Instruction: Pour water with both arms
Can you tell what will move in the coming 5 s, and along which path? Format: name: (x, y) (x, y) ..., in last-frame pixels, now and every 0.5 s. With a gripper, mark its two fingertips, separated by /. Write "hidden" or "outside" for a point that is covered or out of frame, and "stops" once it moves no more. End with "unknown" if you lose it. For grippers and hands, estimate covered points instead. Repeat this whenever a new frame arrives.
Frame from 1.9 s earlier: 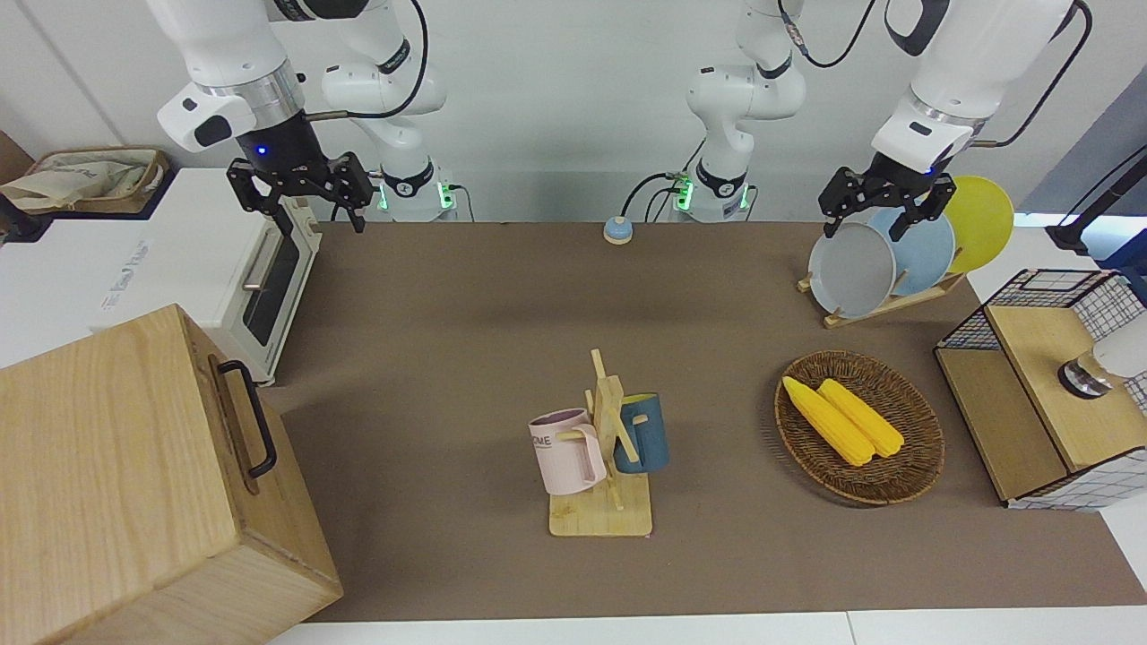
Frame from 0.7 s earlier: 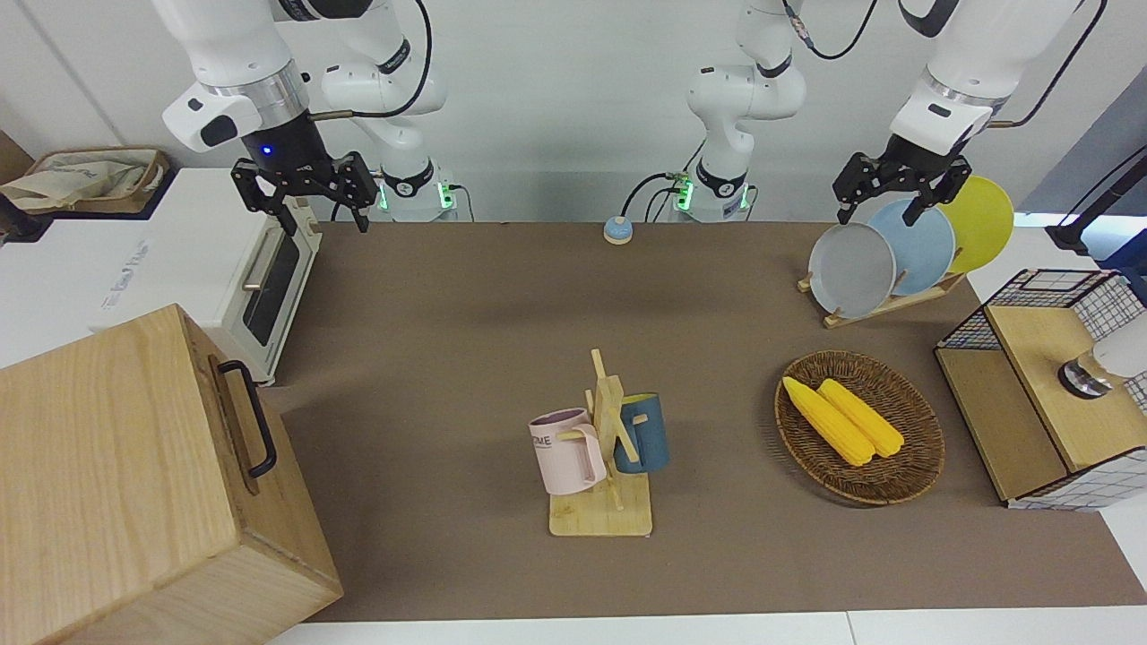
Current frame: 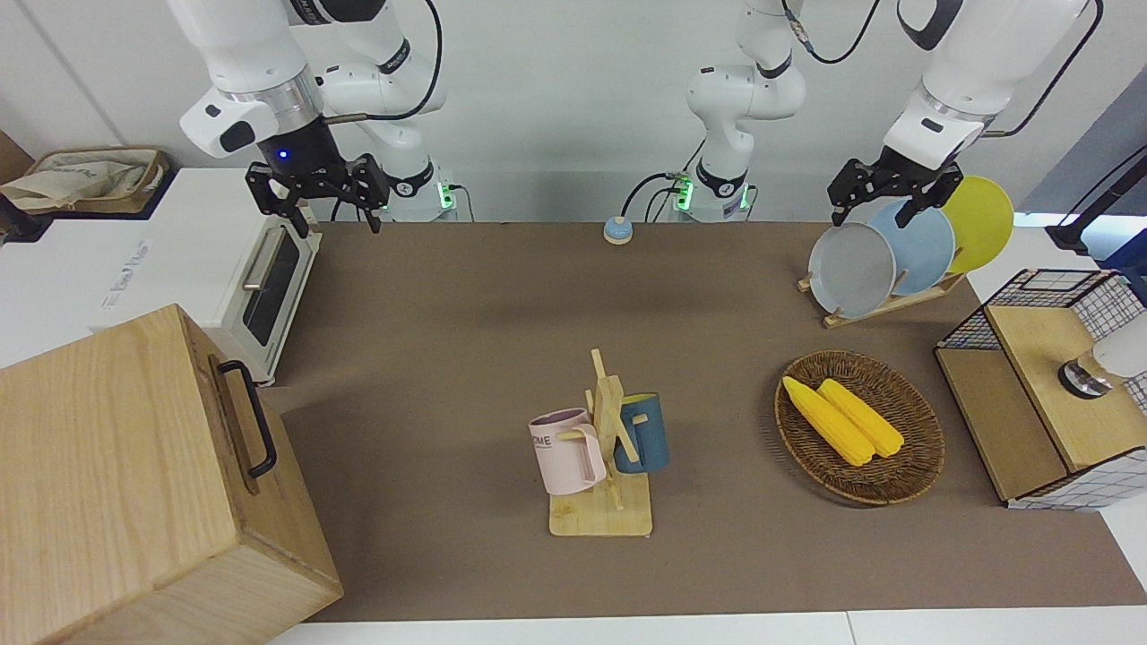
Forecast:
pink mug: (566, 451) (566, 451) (566, 451) (566, 451) (566, 451) (566, 452) (564, 453) (561, 455) (557, 458) (541, 463) (524, 466)
left gripper: (303, 237)/(376, 231) (377, 258)/(443, 246) (437, 315)/(502, 301) (481, 379)/(544, 358) (492, 413)/(548, 390) (500, 443)/(550, 418) (506, 444)/(541, 425) (511, 445)/(533, 433) (514, 447)/(523, 440) (500, 451)/(509, 444) (483, 453)/(492, 446)
right gripper: (837, 224)/(900, 226) (860, 227)/(925, 227) (950, 217)/(1016, 222) (1012, 229)/(1075, 242) (1046, 254)/(1109, 270) (1076, 279)/(1140, 297) (1084, 306)/(1142, 319) (1093, 332)/(1144, 341) (1100, 356)/(1145, 361) (1100, 364)/(1144, 364) (1101, 367)/(1143, 366)

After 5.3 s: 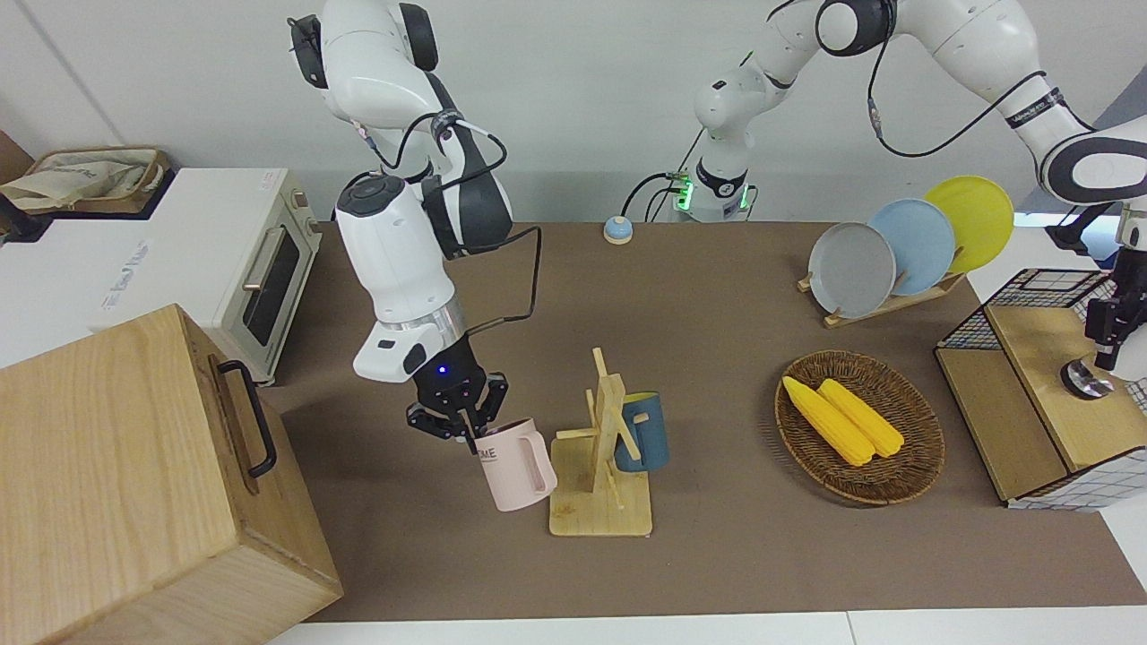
pink mug: (514, 466) (492, 465) (469, 464) (473, 427) (481, 383) (514, 350) (574, 329) (632, 312) (653, 325) (676, 332) (677, 338)
white bottle with metal base: (1113, 360) (1125, 342) (1136, 325) (1119, 301) (1098, 275) (1055, 260) (988, 257) (922, 254) (881, 255) (842, 258) (834, 260)
left gripper: (473, 453)/(482, 446) (451, 452)/(460, 445) (429, 452)/(438, 444) (439, 414)/(449, 407) (454, 371)/(465, 365) (494, 338)/(504, 332) (562, 317)/(571, 310) (626, 299)/(634, 292) (647, 312)/(655, 305) (668, 317)/(677, 309) (668, 309)/(677, 296)
right gripper: (1102, 367)/(1143, 366) (1121, 346)/(1145, 347) (1139, 325)/(1145, 329) (1113, 306)/(1134, 307) (1080, 288)/(1119, 284) (1030, 277)/(1079, 271) (960, 274)/(1008, 268) (892, 272)/(940, 265) (852, 272)/(902, 265) (813, 274)/(863, 267) (807, 275)/(857, 268)

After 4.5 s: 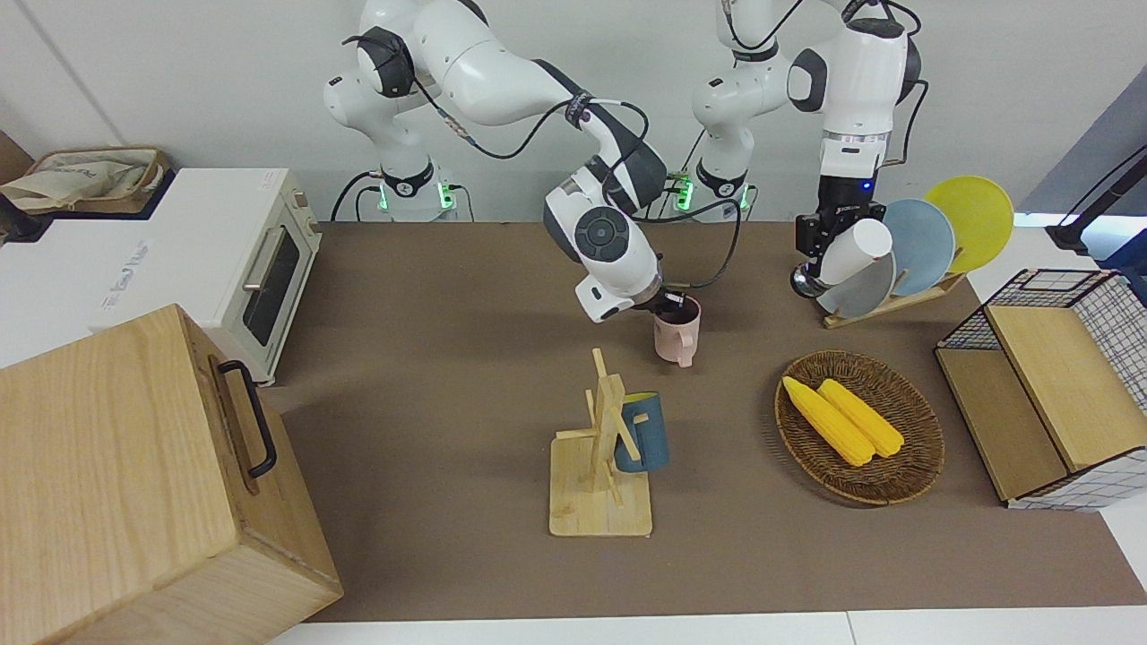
white bottle with metal base: (842, 258) (835, 260) (827, 261) (787, 260) (742, 259) (704, 259) (696, 263) (690, 267) (688, 274) (687, 281) (686, 286)
left gripper: (668, 317)/(677, 310) (668, 310)/(677, 297) (668, 302)/(677, 283) (558, 302)/(586, 288) (430, 302)/(480, 295) (322, 298)/(391, 296) (292, 276)/(367, 272) (272, 261)/(351, 256) stops
right gripper: (814, 274)/(864, 267) (807, 275)/(857, 268) (800, 276)/(850, 269) (761, 273)/(811, 267) (718, 270)/(767, 265) (681, 268)/(729, 264) (672, 272)/(721, 267) (666, 276)/(715, 271) (664, 280)/(713, 276) stops

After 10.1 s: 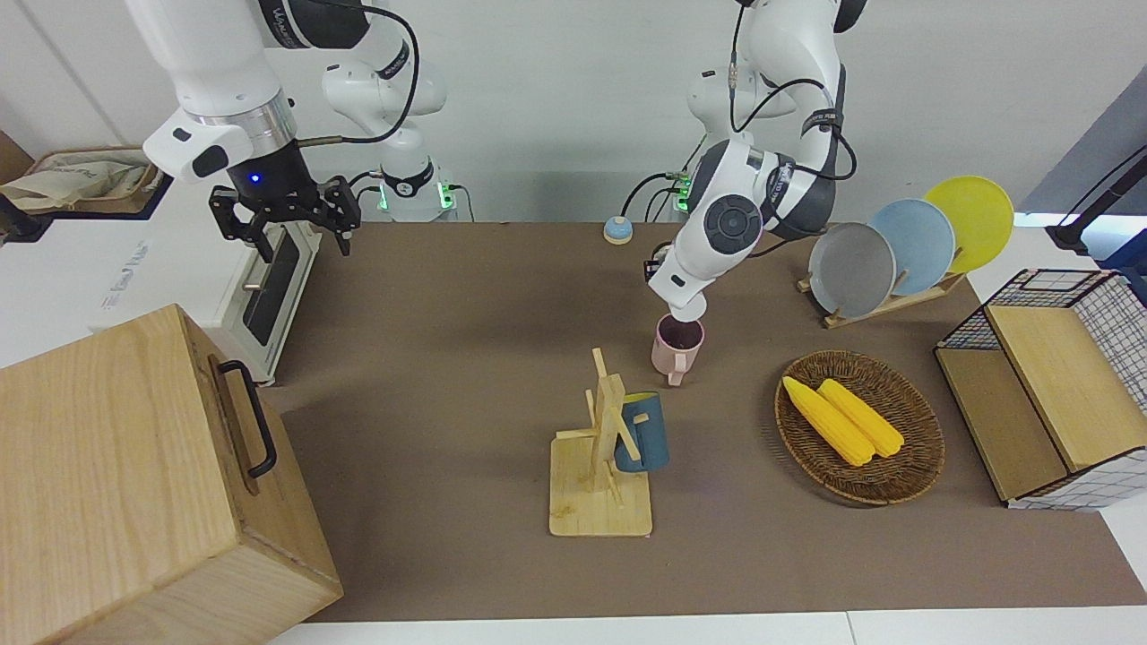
white bottle with metal base: (681, 294) (681, 288) (681, 281) (684, 271) (728, 281) (816, 280) (952, 266) (1074, 257) (1123, 283) (1125, 331) (1119, 341)
right gripper: (656, 287)/(703, 288) (654, 279)/(703, 281) (656, 278)/(705, 277) (659, 274)/(709, 269) (701, 291)/(751, 286) (786, 297)/(837, 291) (920, 287)/(971, 281) (1044, 279)/(1093, 273) (1108, 292)/(1145, 291) (1111, 337)/(1145, 337) (1107, 348)/(1145, 348)

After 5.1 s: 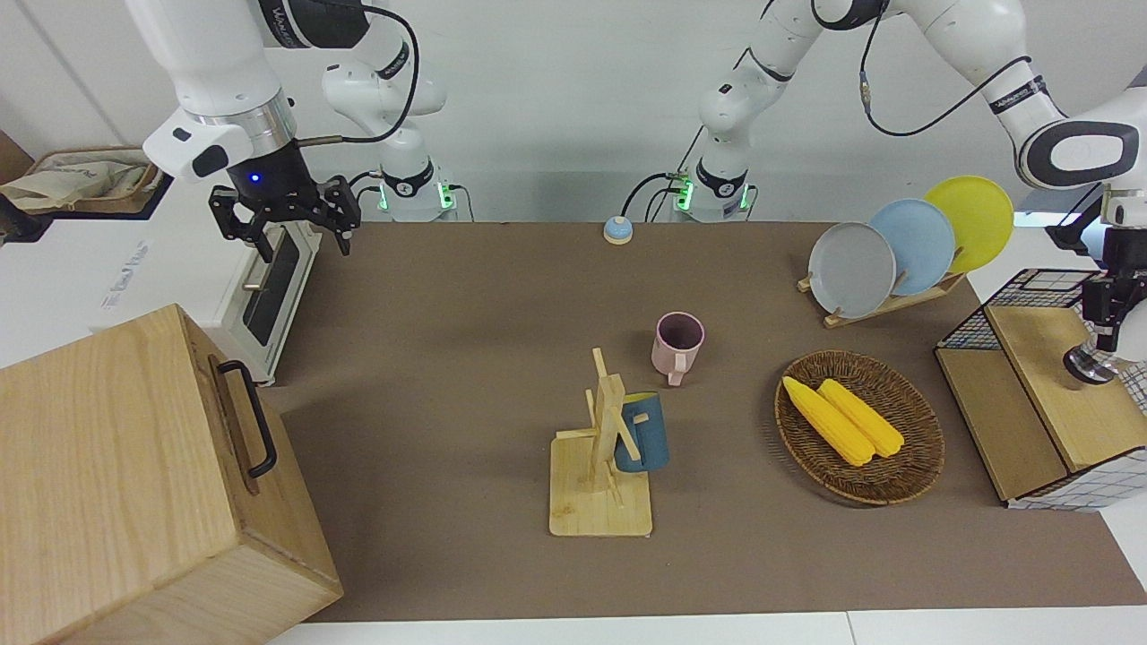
right gripper: (1106, 349)/(1145, 349) (1099, 351)/(1144, 351) (1094, 351)/(1144, 353) (1090, 347)/(1145, 352) (1085, 334)/(1145, 343) (1078, 309)/(1141, 321) (1051, 269)/(1115, 281) (1004, 246)/(1069, 254) (947, 250)/(1011, 250) (895, 257)/(960, 256) (853, 255)/(919, 254)

